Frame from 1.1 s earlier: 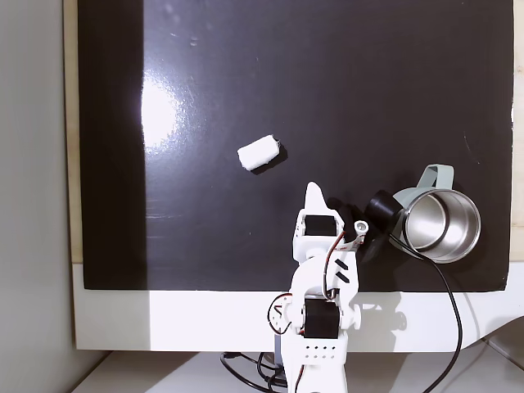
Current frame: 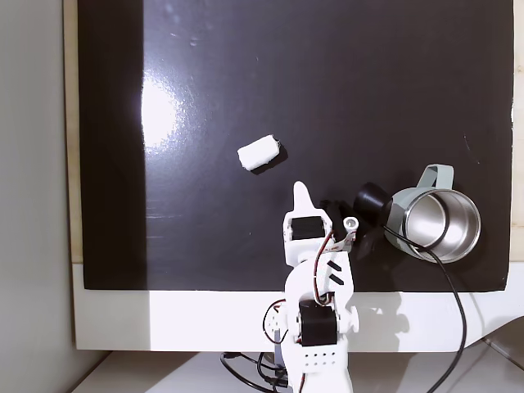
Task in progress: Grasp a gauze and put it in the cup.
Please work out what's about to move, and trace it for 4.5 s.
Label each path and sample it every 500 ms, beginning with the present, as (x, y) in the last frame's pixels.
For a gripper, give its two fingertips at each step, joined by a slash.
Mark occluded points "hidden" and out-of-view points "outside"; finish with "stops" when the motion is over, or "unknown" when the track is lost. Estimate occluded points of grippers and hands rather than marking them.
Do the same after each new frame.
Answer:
white gauze roll: (259, 153) (259, 153) (259, 153) hidden hidden hidden (337, 148) (425, 196) (436, 234) (432, 232)
white robot gripper: (299, 183)/(300, 187) (273, 172)/(277, 183) (263, 155)/(270, 175) (258, 147)/(267, 170) (254, 146)/(262, 165) (291, 143)/(293, 163) (338, 138)/(333, 162) (438, 189)/(423, 210) (445, 227)/(429, 246) (442, 224)/(427, 243)

